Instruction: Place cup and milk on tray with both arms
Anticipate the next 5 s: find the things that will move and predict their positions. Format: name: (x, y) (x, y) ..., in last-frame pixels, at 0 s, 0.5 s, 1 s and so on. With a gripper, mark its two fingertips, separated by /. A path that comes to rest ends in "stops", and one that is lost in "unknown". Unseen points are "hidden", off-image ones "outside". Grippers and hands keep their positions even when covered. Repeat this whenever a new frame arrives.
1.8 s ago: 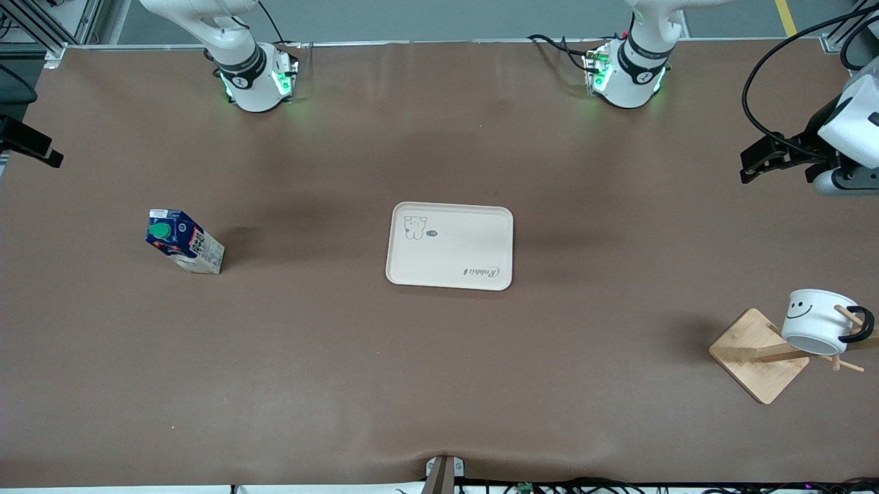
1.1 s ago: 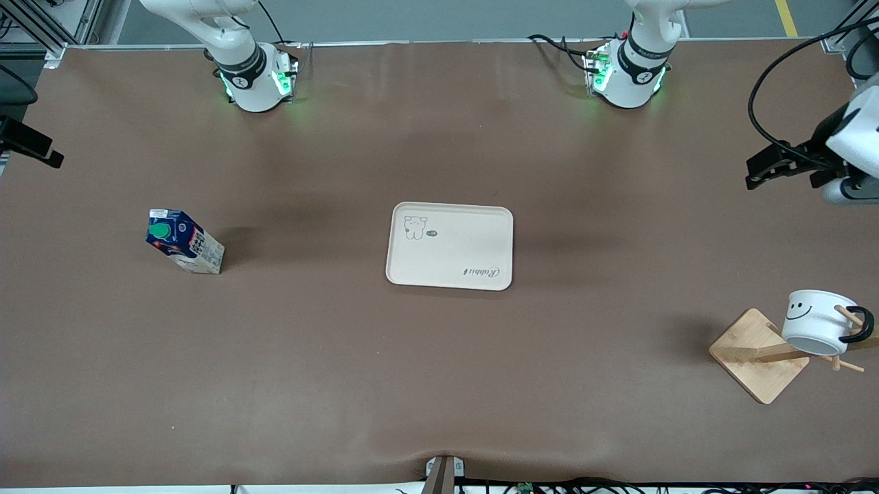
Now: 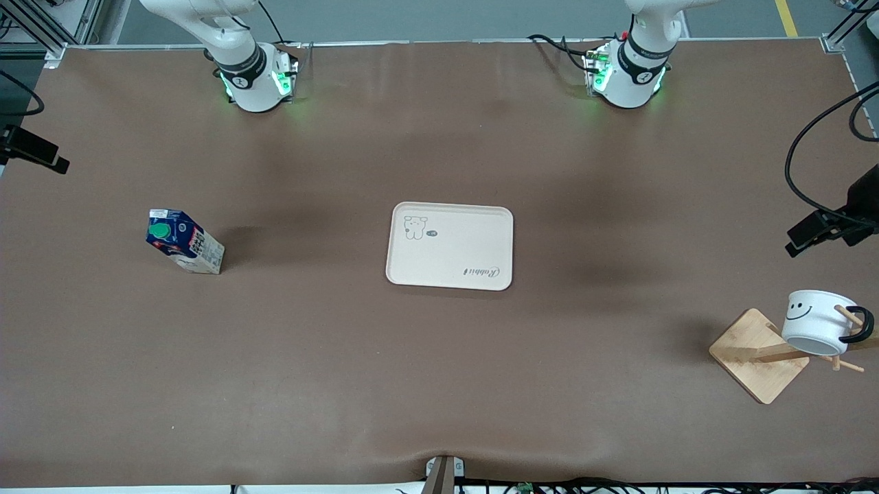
robot's left gripper: (792, 252)/(844, 241) (797, 262)/(839, 243) (801, 256)/(836, 231) (808, 252)/(837, 226) (825, 261)/(846, 234) (814, 279)/(833, 254) (810, 305)/(834, 283) (805, 317)/(832, 297) (795, 321)/(826, 305) (786, 322)/(800, 315) (782, 321)/(786, 320)
robot's right gripper: (9, 159)/(65, 168) (12, 162)/(68, 170) (14, 163)/(69, 172) (17, 166)/(72, 175) (13, 171)/(69, 179) (20, 182)/(76, 189) (25, 186)/(81, 193) (40, 202)/(93, 209) (68, 220)/(118, 227) (88, 221)/(136, 228) (111, 219)/(155, 225)

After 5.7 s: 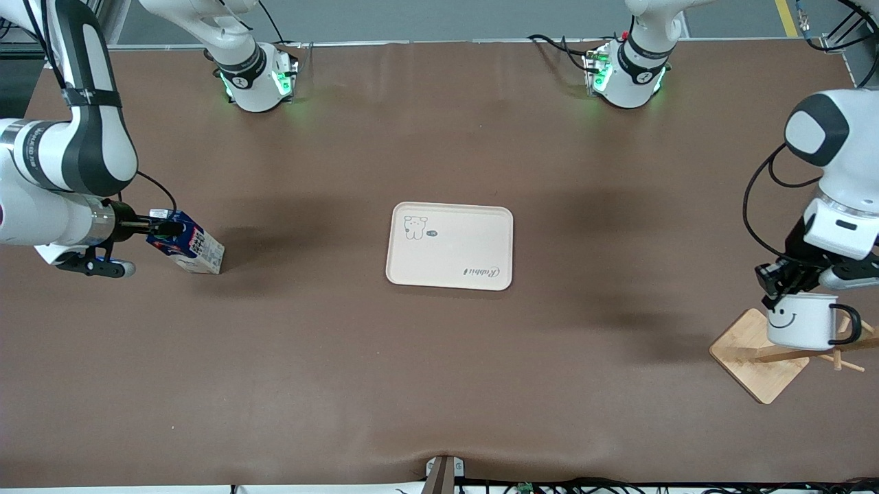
blue and white milk carton: (184, 242) (184, 242) (182, 242) (169, 245) (147, 251) (170, 251) (209, 245) (269, 236) (340, 230) (381, 227) (407, 228)
white smiley cup: (806, 322) (741, 296) (619, 266) (538, 250) hidden hidden hidden (492, 226) stops
robot's left gripper: (769, 305)/(773, 305) (711, 278)/(715, 277) (590, 247)/(593, 246) (507, 231)/(511, 230) (479, 222)/(482, 220) (474, 222)/(477, 220) (465, 223)/(476, 218) (460, 245)/(495, 230) (554, 275)/(595, 256) (651, 265)/(698, 249) (704, 240)/(756, 224)
robot's right gripper: (138, 222)/(178, 228) (148, 218)/(187, 224) (157, 218)/(182, 223) (141, 219)/(165, 224) (117, 223)/(143, 227) (141, 222)/(167, 225) (181, 217)/(206, 223) (240, 206)/(265, 214) (319, 199)/(345, 206) (370, 197)/(396, 200) (399, 201)/(423, 205)

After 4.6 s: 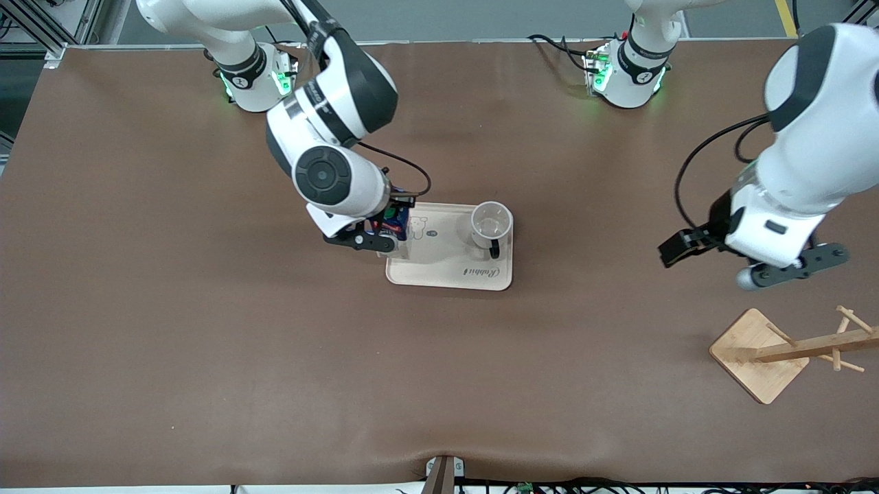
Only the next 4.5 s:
blue and white milk carton: (390, 226) (410, 228) stops
robot's left gripper: (669, 261)/(718, 246) (710, 227)/(765, 213) (739, 181)/(801, 171) (724, 168)/(783, 159) (720, 163)/(777, 156) (731, 158)/(790, 152) (744, 156)/(803, 152) stops
robot's right gripper: (377, 198)/(403, 202) (403, 203)/(427, 207) (396, 203)/(434, 210) (379, 196)/(422, 204) (295, 201)/(340, 217) (183, 210)/(228, 232) (80, 219)/(132, 227) (35, 202)/(90, 202) (43, 177)/(100, 175) (12, 174)/(75, 173)

